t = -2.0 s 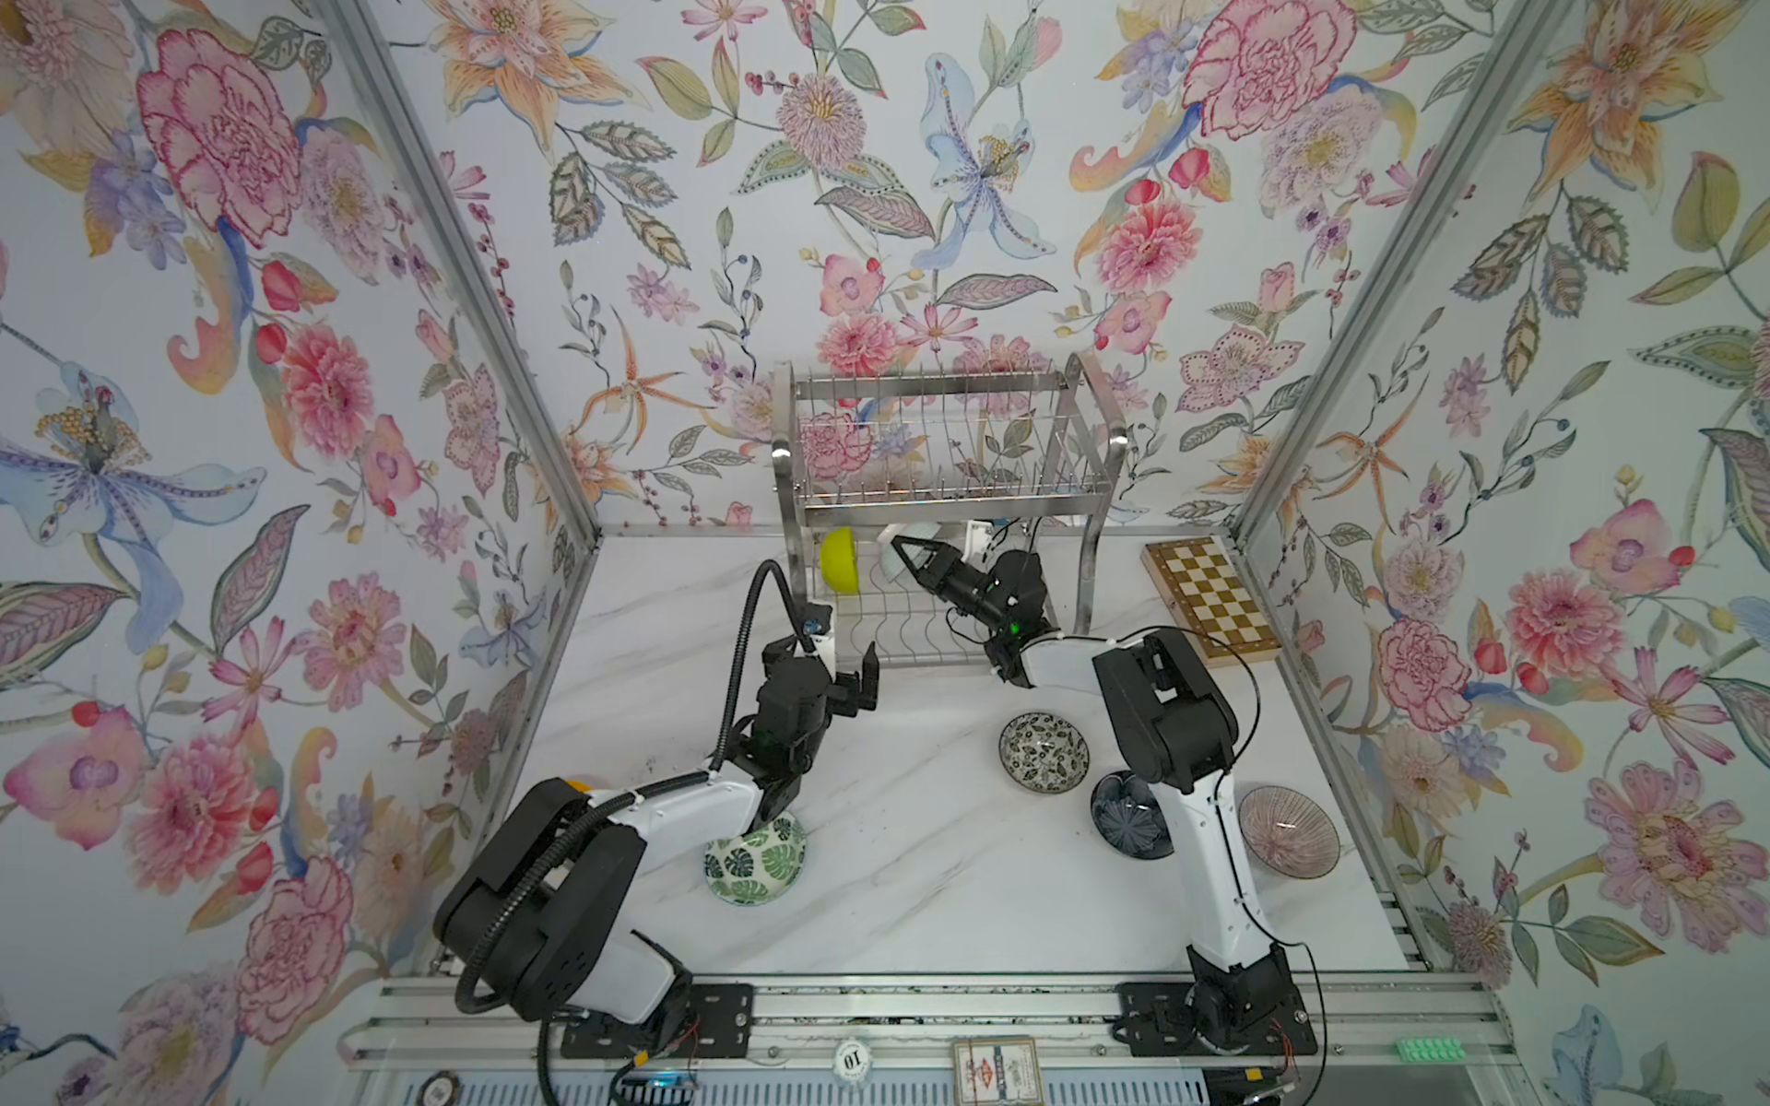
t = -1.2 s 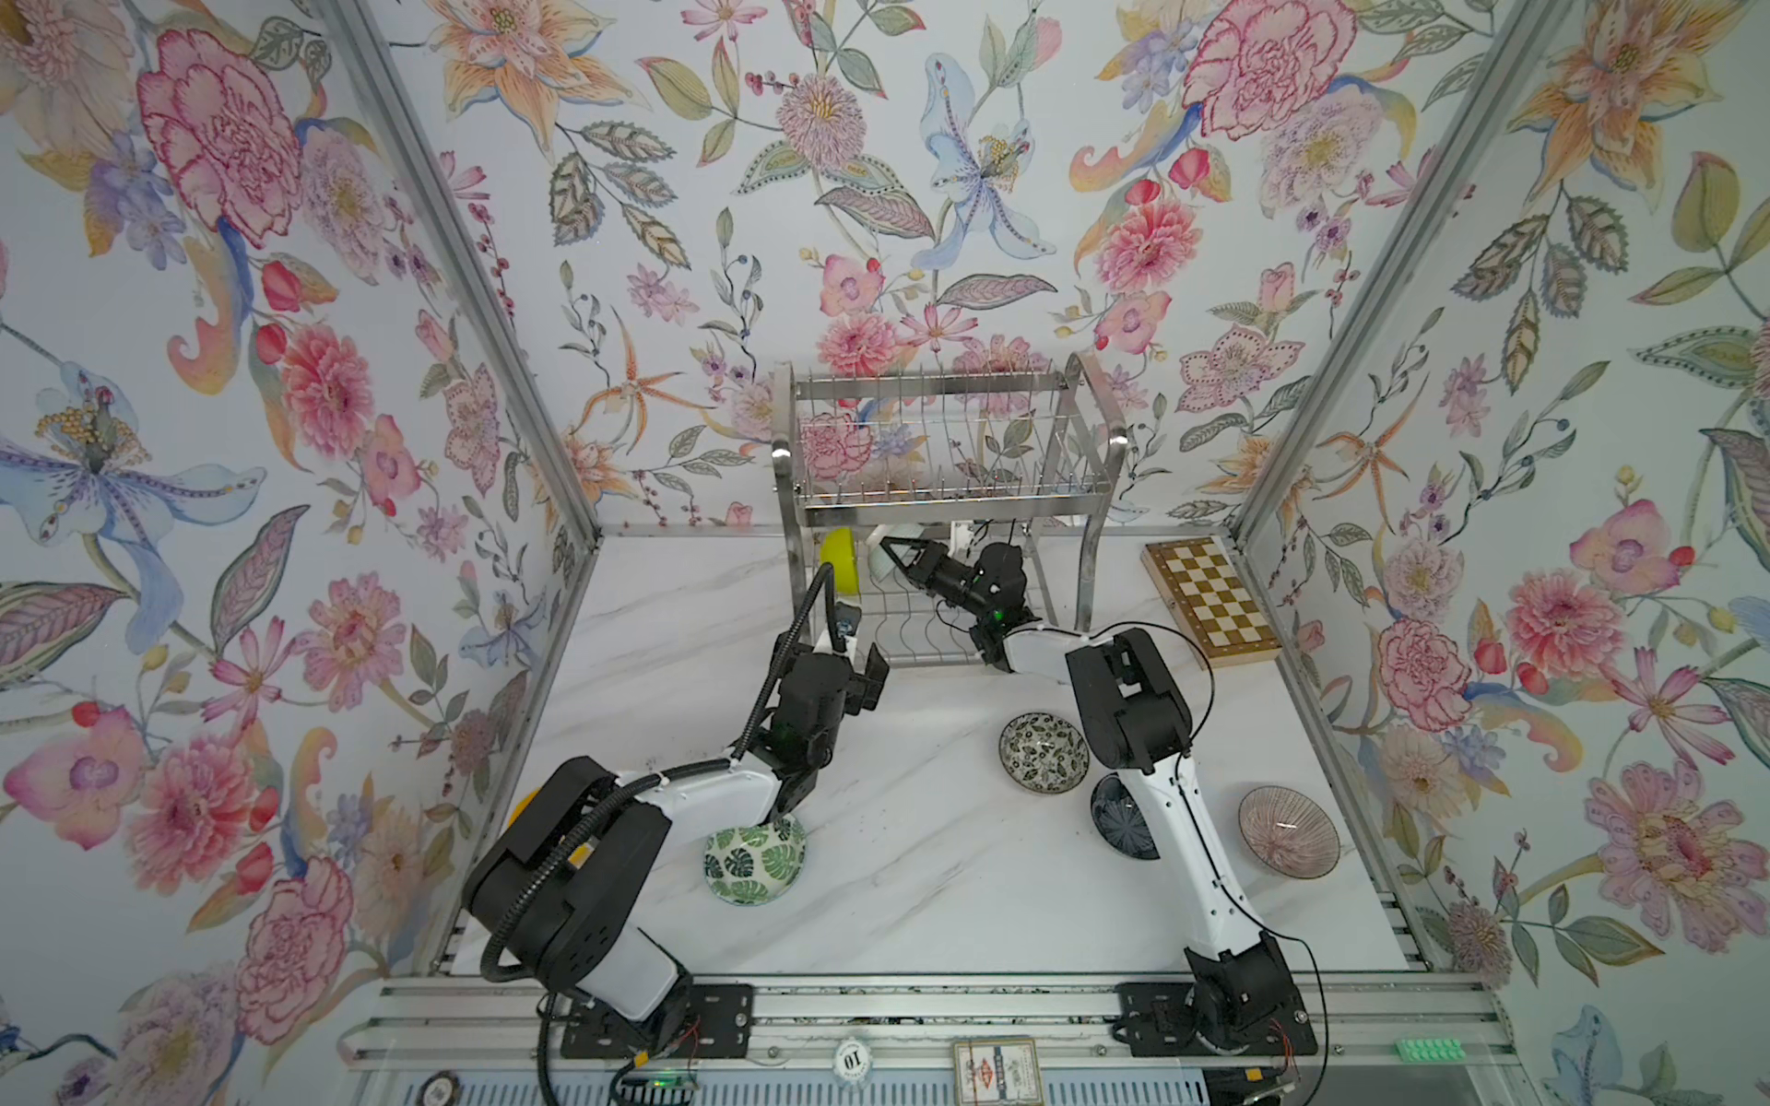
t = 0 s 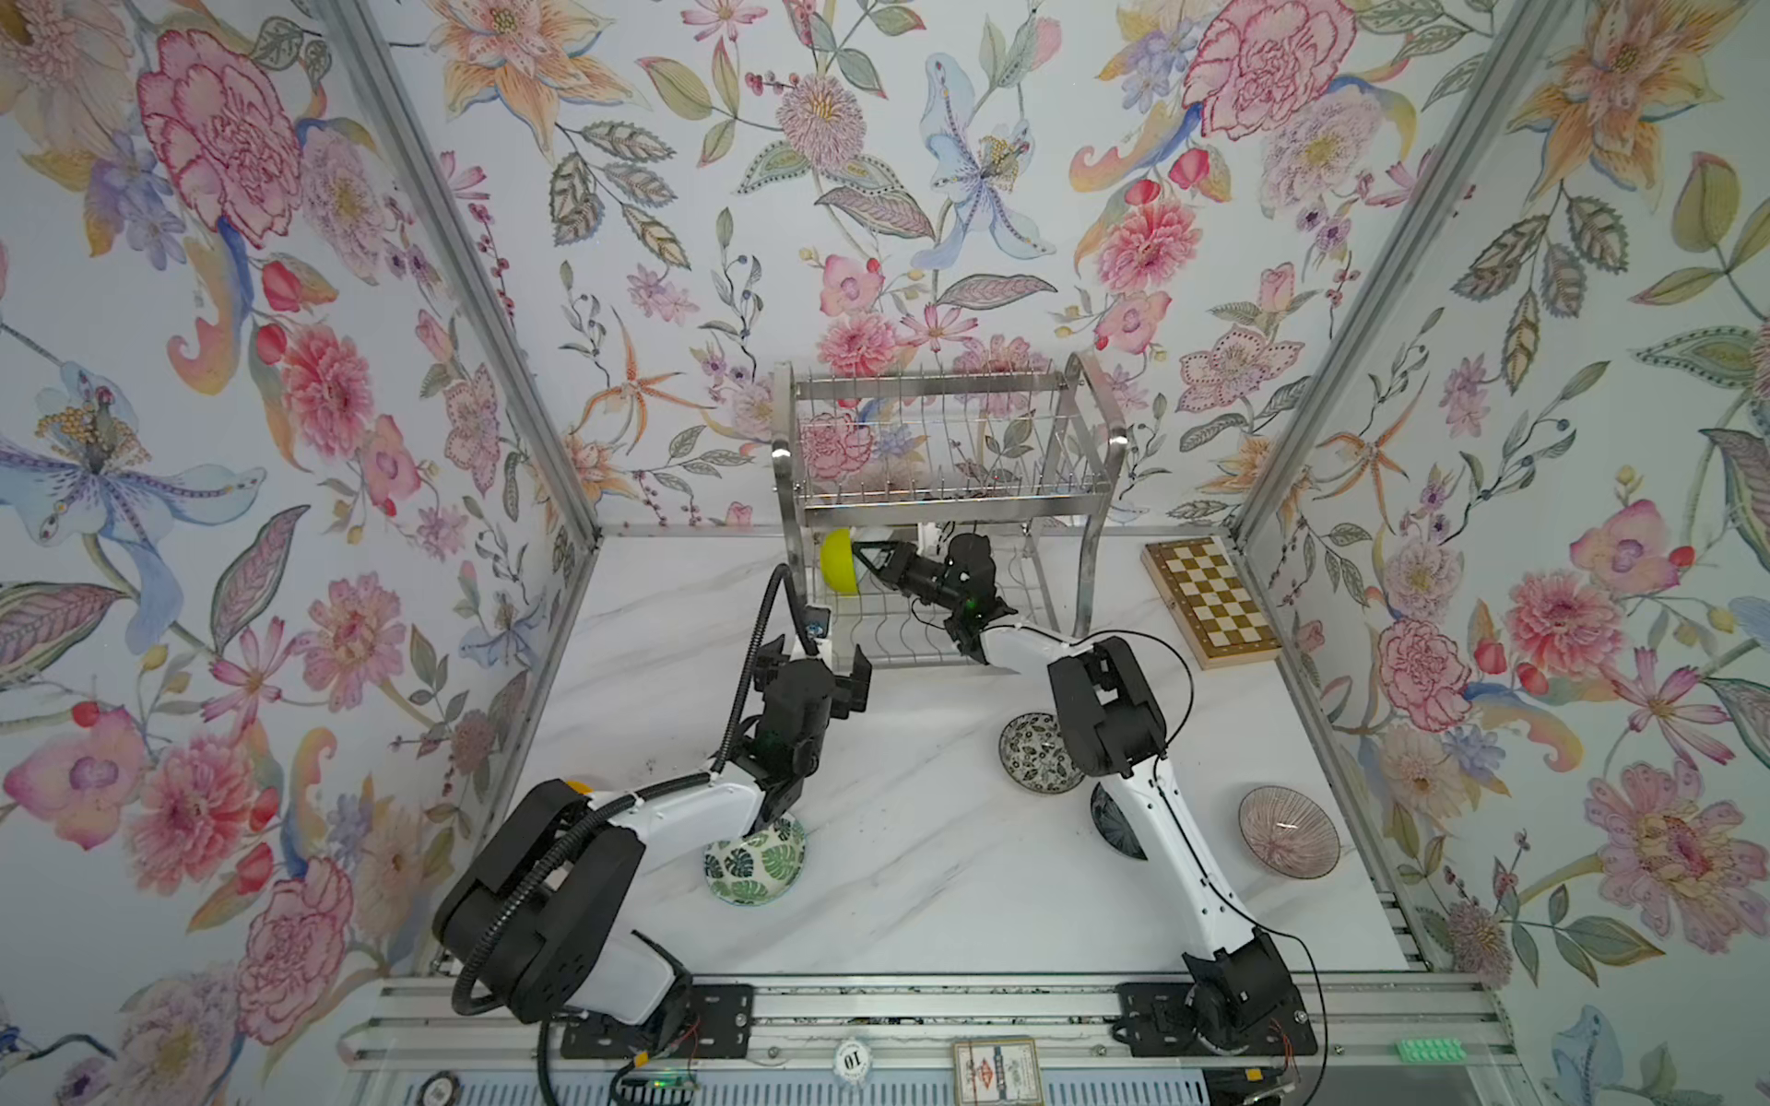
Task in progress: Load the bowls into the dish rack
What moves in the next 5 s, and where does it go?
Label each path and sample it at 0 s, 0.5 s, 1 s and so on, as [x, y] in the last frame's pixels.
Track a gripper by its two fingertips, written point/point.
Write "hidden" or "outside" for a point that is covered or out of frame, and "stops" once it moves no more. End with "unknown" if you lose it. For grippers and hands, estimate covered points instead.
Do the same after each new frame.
robot's left gripper: [784, 638]/[855, 649] [783, 639]/[854, 648] [781, 641]/[852, 650] [781, 642]/[852, 651] [781, 642]/[852, 651] [781, 641]/[851, 650] [778, 636]/[850, 643] [776, 638]/[848, 645] [752, 653]/[825, 653] [724, 674]/[800, 671] [706, 728]/[783, 727]
robot's right gripper: [853, 547]/[854, 548] [852, 550]/[854, 551] [851, 552]/[854, 554] [852, 552]/[857, 555] [853, 550]/[859, 553] [854, 548]/[862, 552] [855, 543]/[869, 549] [867, 555]/[884, 563] [892, 570]/[918, 577] [907, 586]/[950, 590] [888, 631]/[940, 614]

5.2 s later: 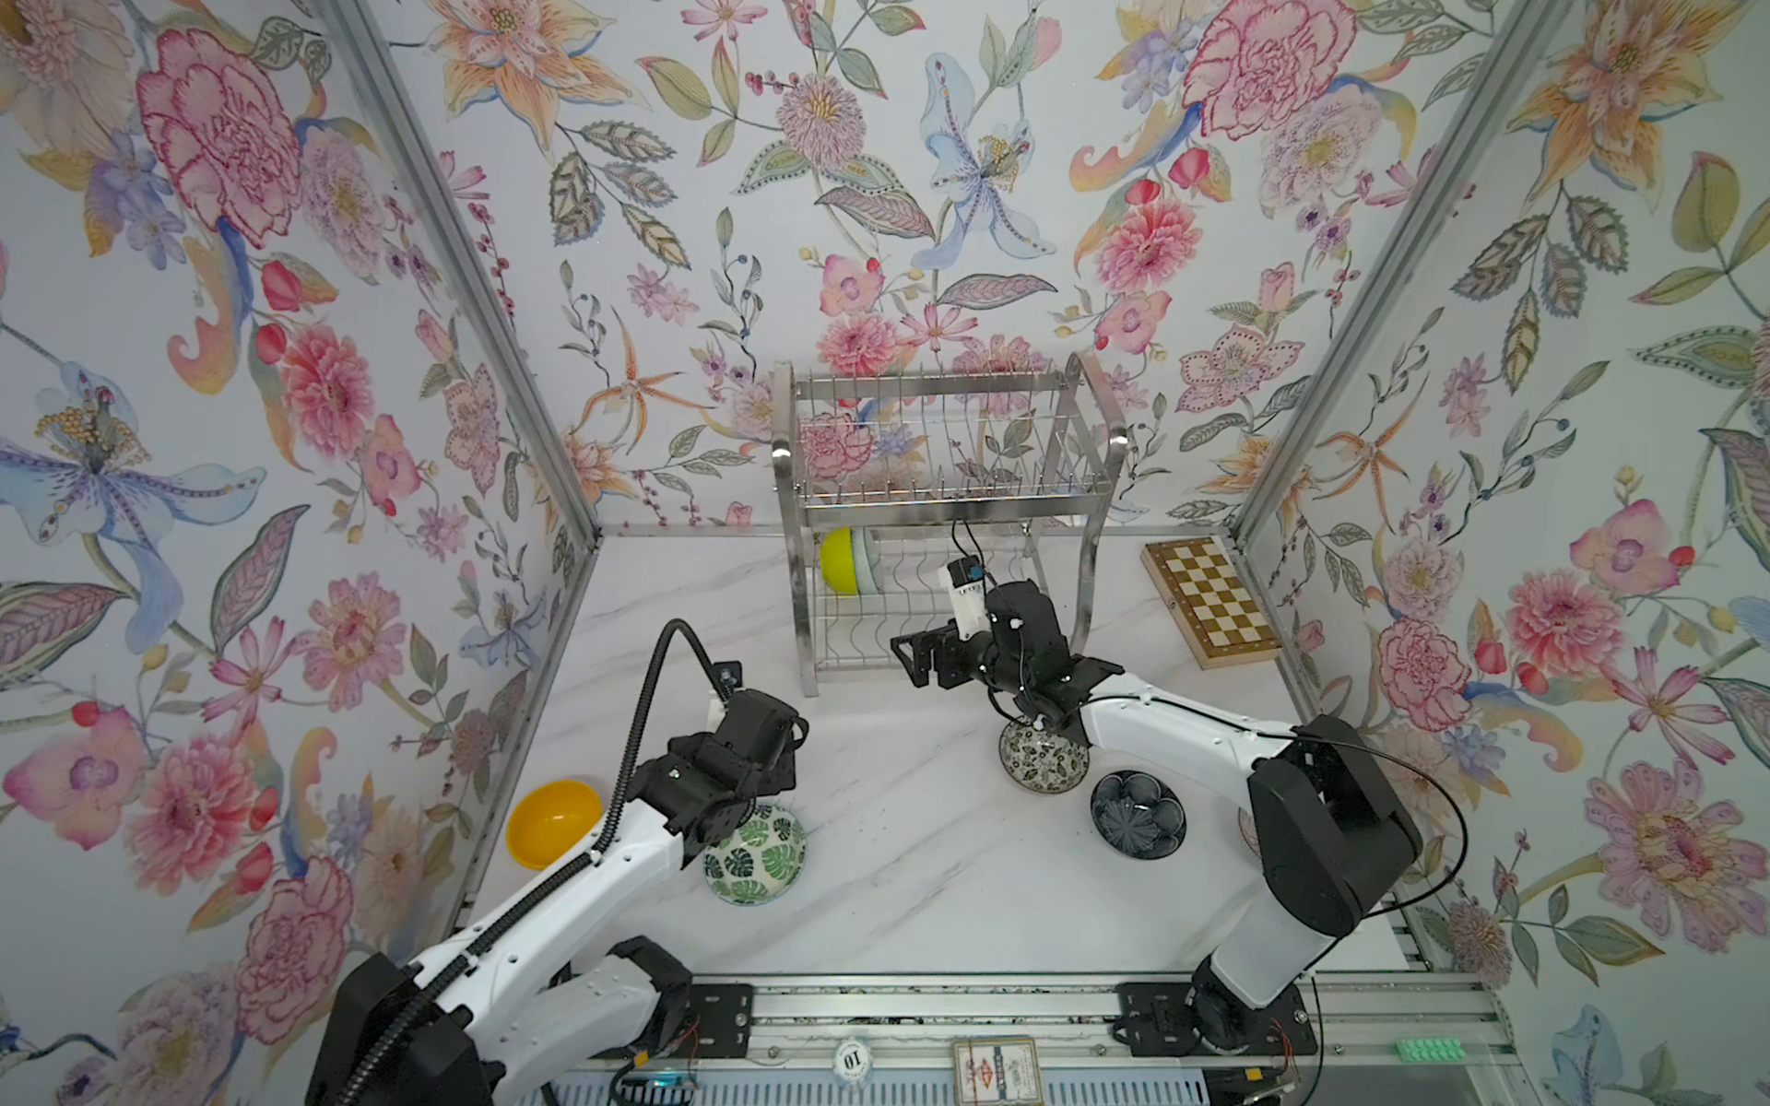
green leaf-patterned bowl: [752, 857] [752, 857] [752, 857] [762, 841] [784, 806] [819, 769] [860, 734] [902, 699] [919, 677] [929, 675] [939, 646]
robot's left gripper: [699, 749]/[774, 744] [698, 811]/[761, 791] [693, 848]/[746, 824] [713, 847]/[739, 835] [749, 820]/[756, 817] [778, 789]/[784, 786] [860, 720]/[865, 718] [885, 689]/[891, 687] [883, 688]/[888, 686] [880, 674]/[893, 670] [877, 676]/[909, 661]
robot's right gripper: [892, 644]/[946, 625] [889, 654]/[943, 634] [891, 659]/[945, 638] [894, 657]/[947, 636] [897, 653]/[951, 633] [933, 647]/[994, 633] [949, 661]/[1002, 659] [934, 693]/[971, 694] [938, 687]/[944, 688] [947, 676]/[951, 677] [958, 661]/[962, 662]

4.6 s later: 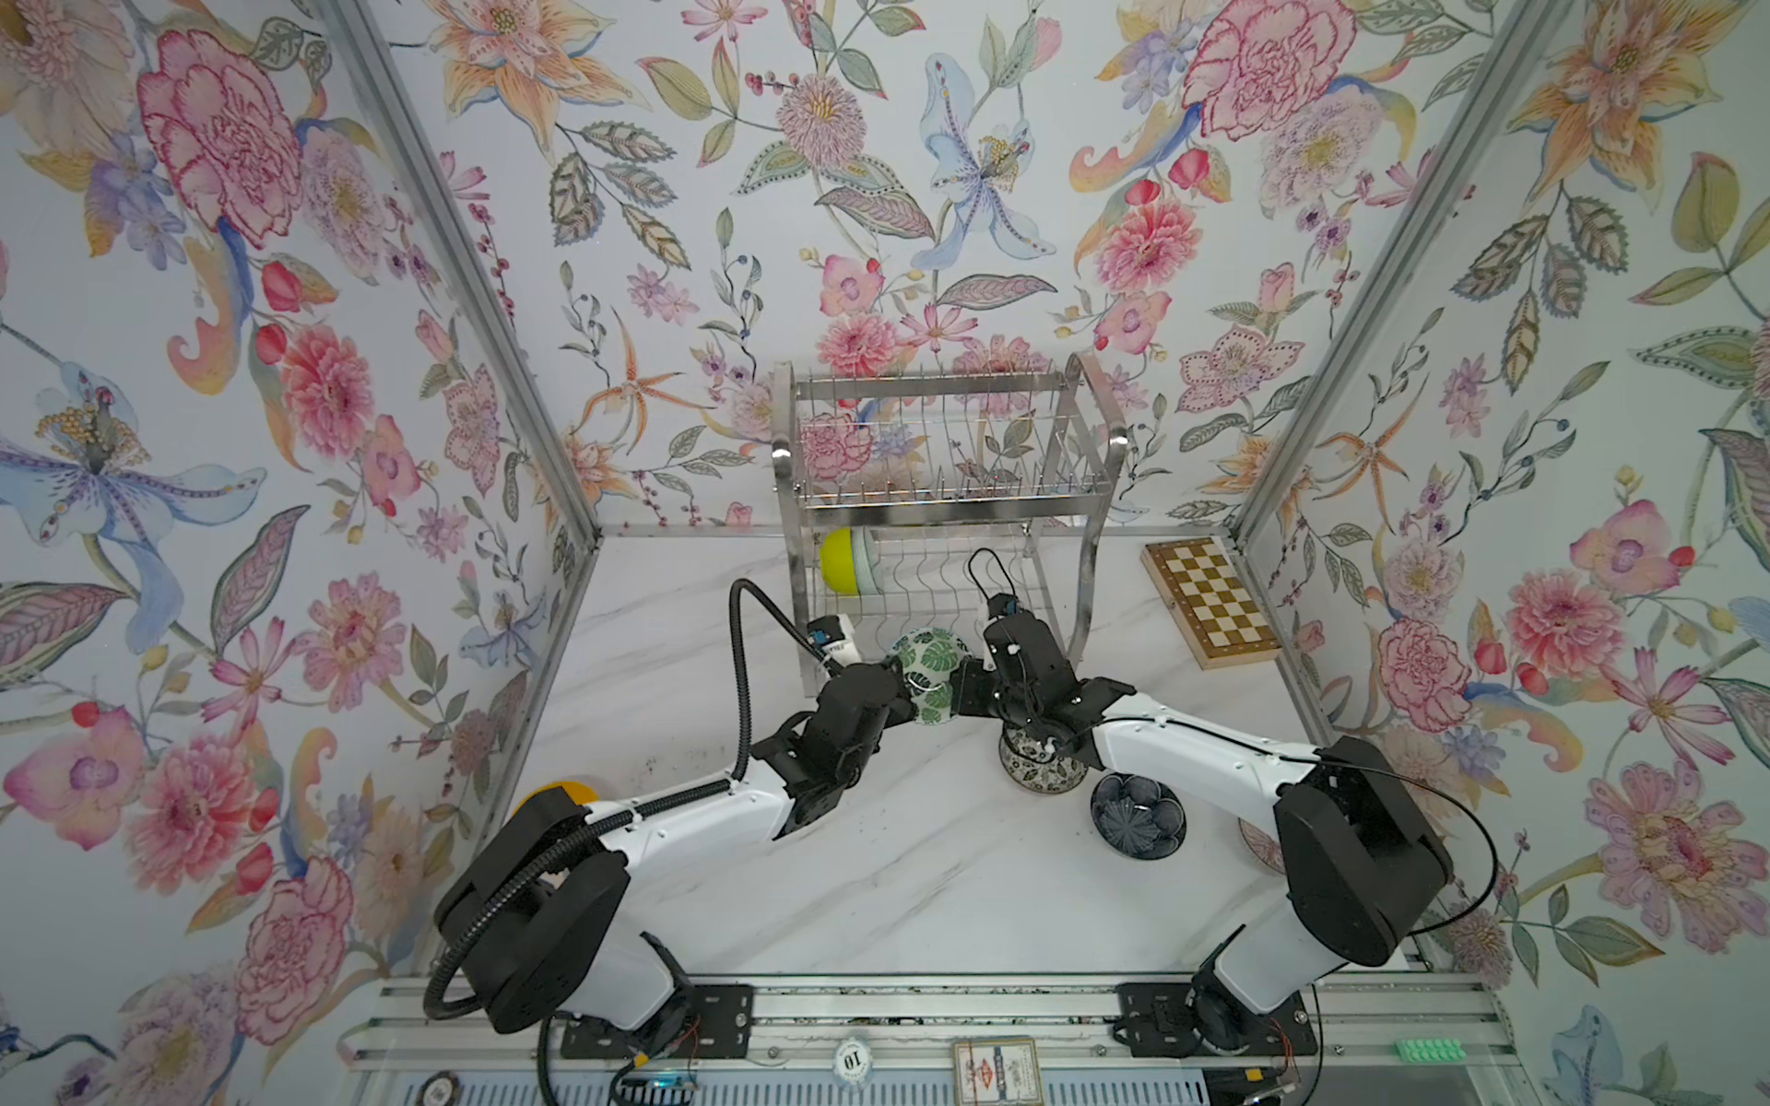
green leaf-patterned bowl: [932, 675] [940, 639] [932, 627] [929, 627] [915, 626] stops
robot's left gripper: [879, 669]/[900, 662] [879, 676]/[912, 660] [901, 664]/[923, 651] [906, 647]/[911, 644] [885, 638]/[890, 636] [858, 633]/[864, 632] [872, 638]/[878, 638] stops
robot's right gripper: [951, 677]/[956, 678] [957, 650]/[961, 652] [949, 638]/[952, 640] [937, 635]/[940, 636] [932, 612]/[965, 632] [985, 571]/[995, 625] [963, 586]/[949, 631] [938, 575]/[923, 610] [925, 585]/[918, 603] stops

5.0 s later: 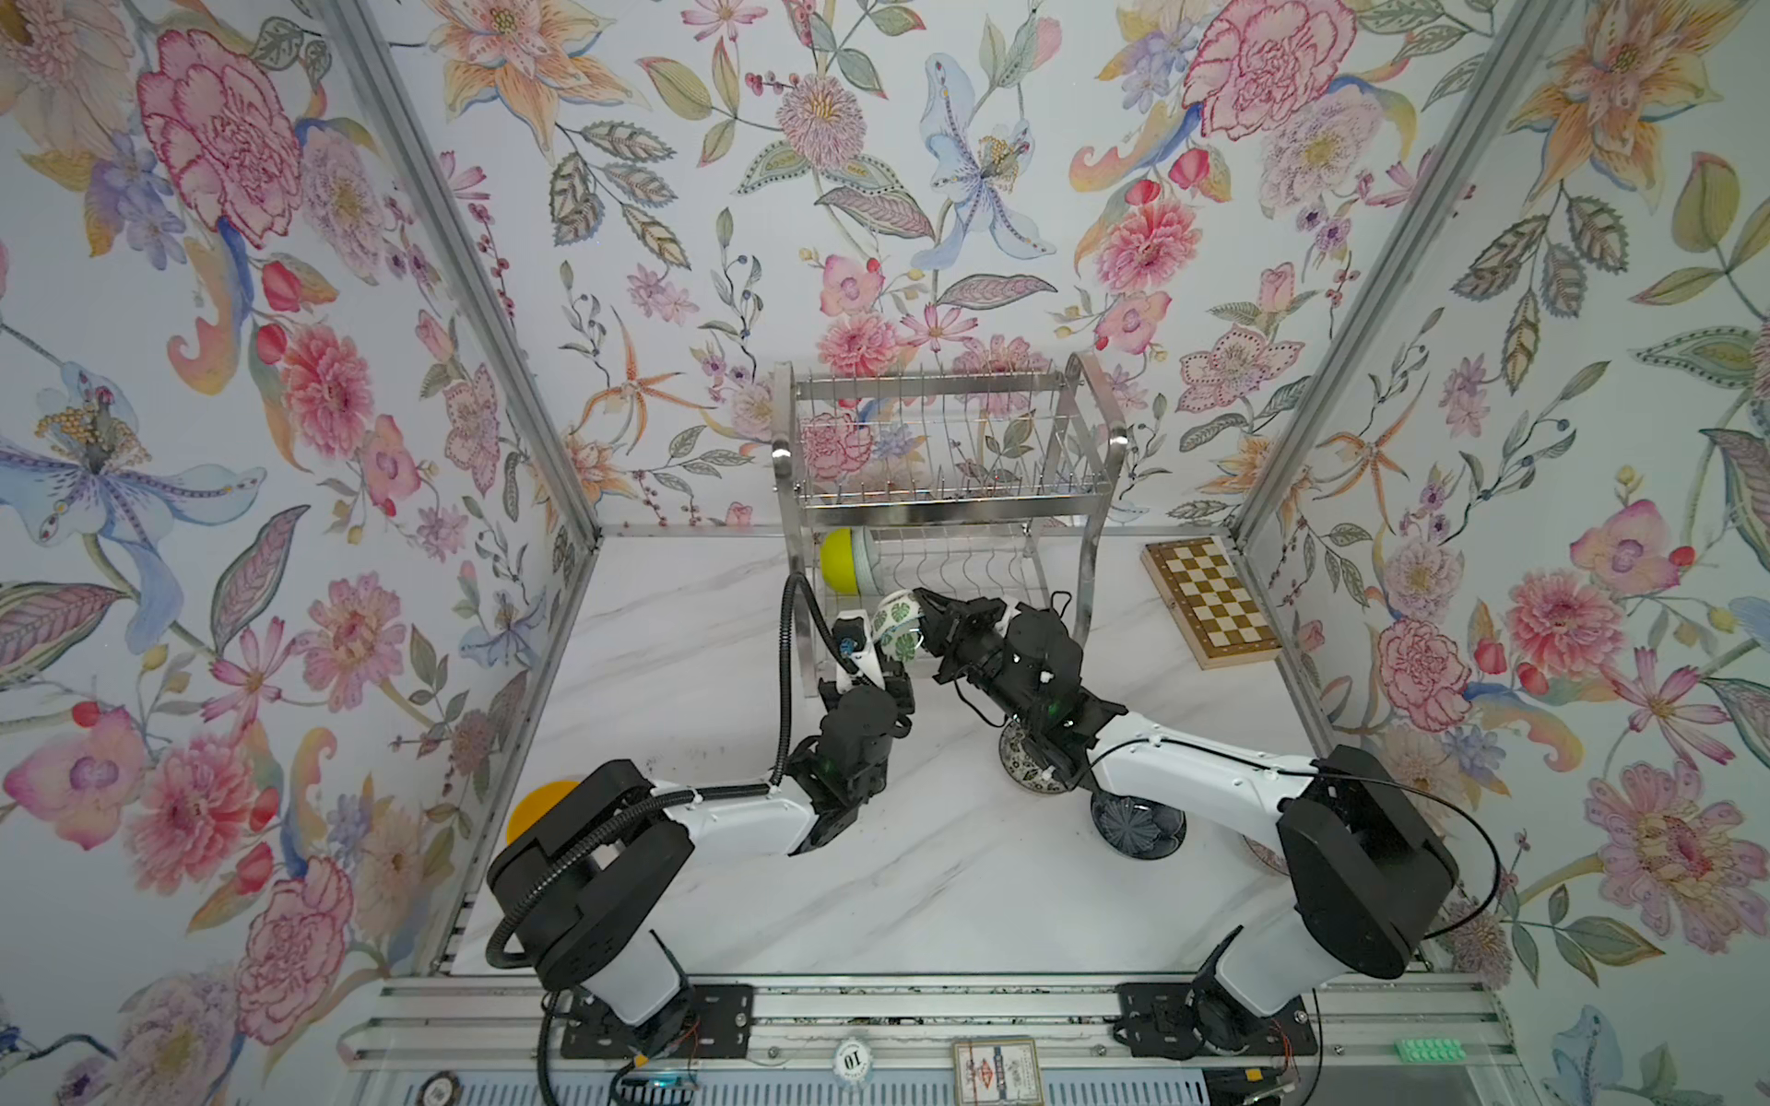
green leaf-patterned bowl: [902, 625] [911, 617] [932, 619] [940, 596] [928, 571] [916, 564] [909, 558] [902, 553] stops
robot's left gripper: [872, 636]/[879, 635] [844, 632]/[894, 627] [805, 648]/[882, 643] [811, 636]/[883, 656] [794, 605]/[860, 631] stops
robot's right gripper: [918, 591]/[917, 594] [917, 587]/[917, 590] [940, 588]/[941, 590] [923, 583]/[924, 584] [906, 559]/[908, 560] [893, 547]/[894, 548] [892, 536]/[894, 537] [883, 534]/[884, 534] [876, 534]/[877, 535] [871, 542]/[872, 543] [869, 550]/[871, 551]

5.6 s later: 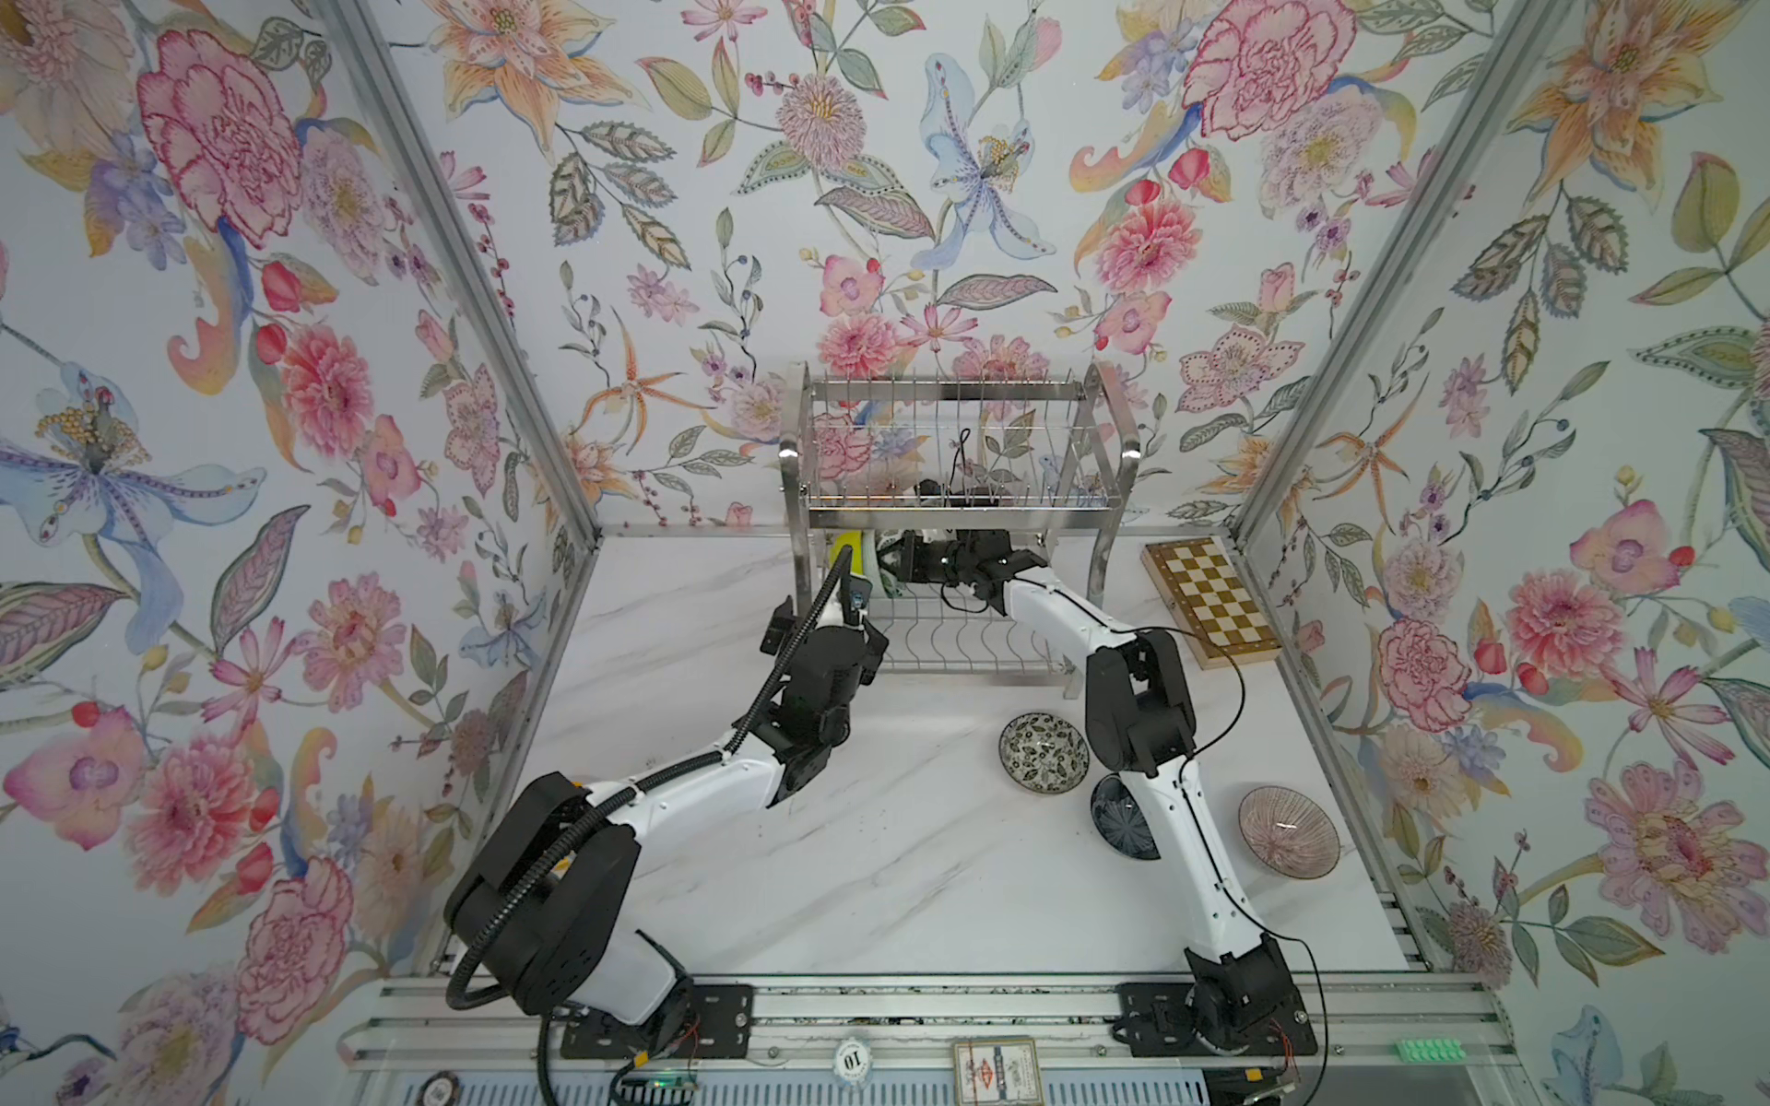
robot's left gripper: [792, 600]/[862, 621] [789, 605]/[859, 624] [784, 613]/[855, 632] [781, 616]/[852, 634] [781, 619]/[852, 637] [778, 627]/[851, 643] [771, 650]/[846, 664] [751, 677]/[829, 684] [760, 692]/[837, 697] [787, 695]/[863, 699] [806, 691]/[879, 694]
robot's right gripper: [874, 557]/[877, 557] [877, 562]/[881, 562] [877, 566]/[886, 567] [881, 571]/[899, 574] [890, 568]/[911, 572] [902, 576]/[928, 582] [910, 600]/[951, 608] [906, 635]/[952, 635] [935, 644]/[988, 641] [1032, 634]/[1097, 638] [1073, 641]/[1117, 647]

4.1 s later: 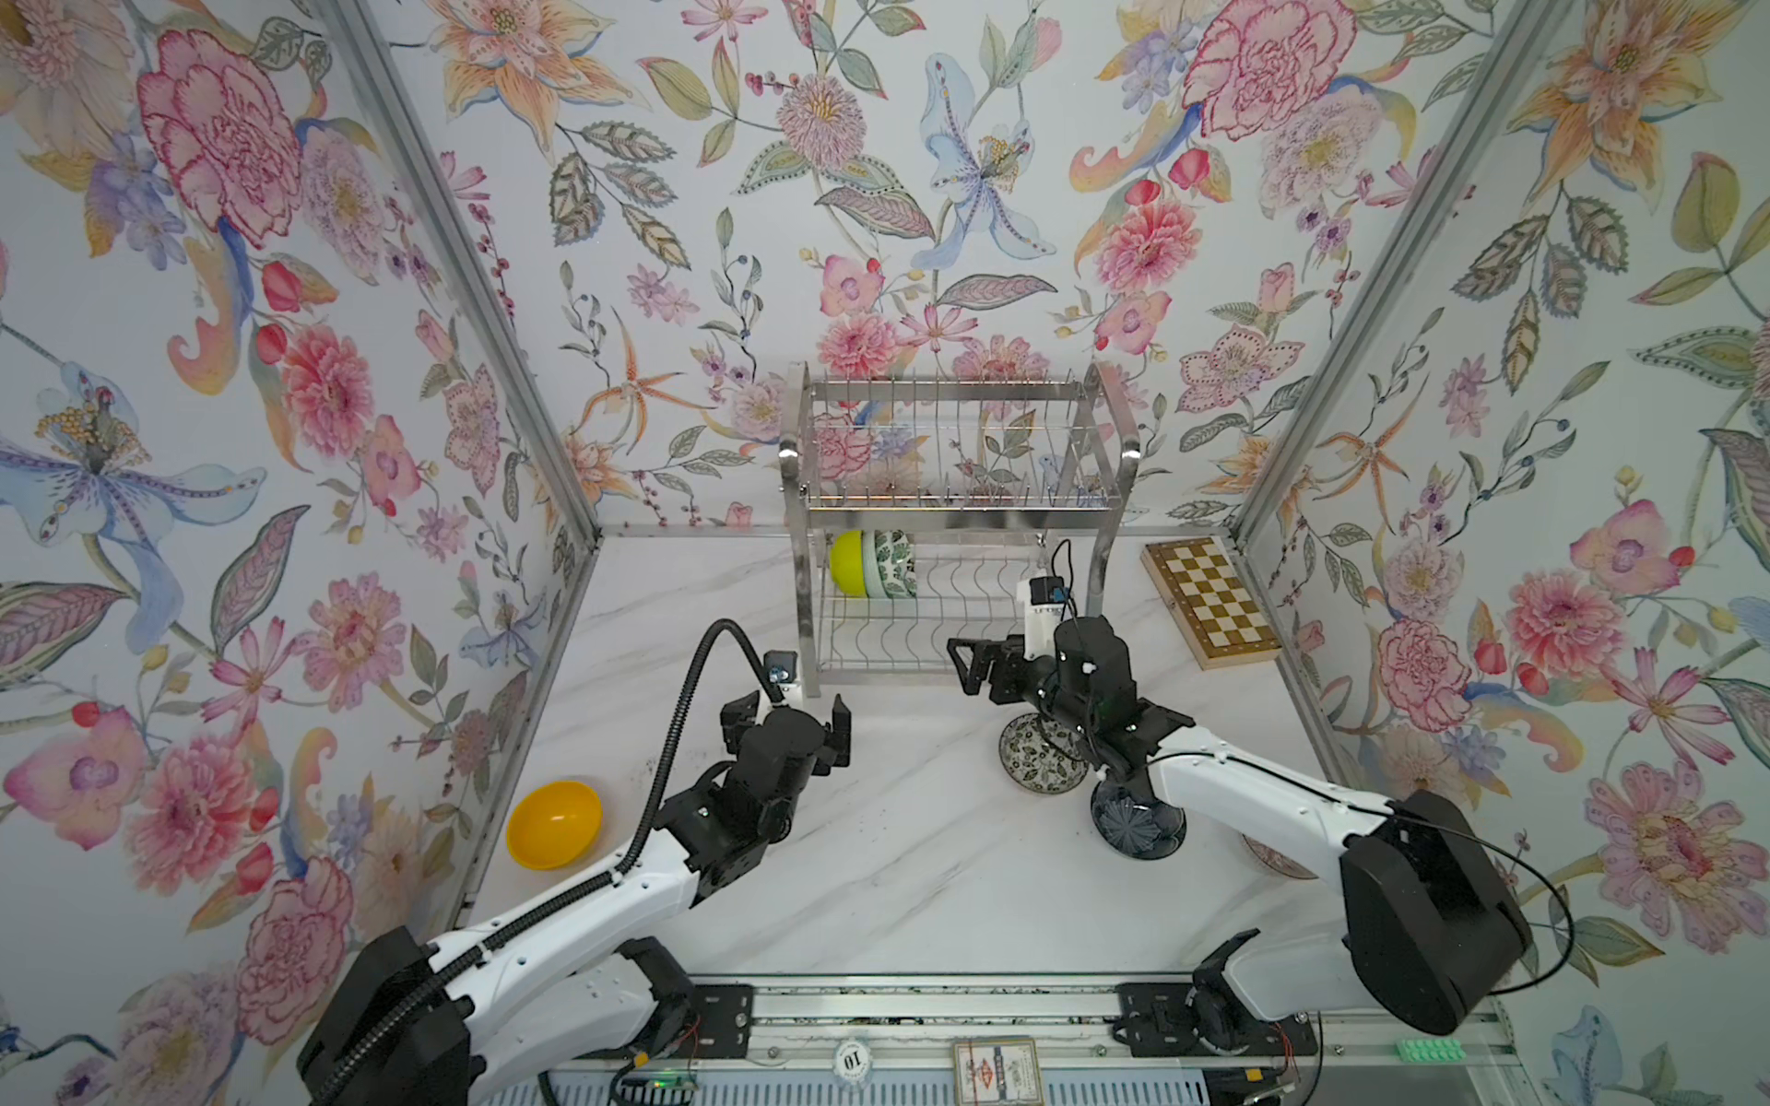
metal two-tier dish rack: [957, 525] [957, 525] [957, 525] [949, 524] [936, 521] [923, 518] stops
orange-yellow bowl: [556, 824] [556, 824] [556, 824] [556, 824] [556, 824] [556, 824] [556, 824] [556, 824] [601, 805] [657, 781] [713, 757]
robot's left gripper: [762, 695]/[839, 700] [795, 693]/[870, 698] [805, 693]/[878, 696] [794, 688]/[867, 691] [782, 690]/[856, 688] [773, 690]/[848, 686] [674, 705]/[751, 679] [567, 798]/[629, 745] [569, 808]/[607, 764] [590, 791]/[593, 787] [727, 738]/[732, 735]
robot's right gripper: [949, 644]/[1004, 640] [1058, 630]/[1124, 639] [1072, 633]/[1107, 636] [1072, 606]/[1085, 604] [1050, 596]/[1062, 593] [1030, 603]/[1091, 595] [1001, 634]/[1063, 627] [902, 673]/[959, 644] [872, 691]/[928, 654] [882, 684]/[939, 644] [924, 654]/[990, 628]

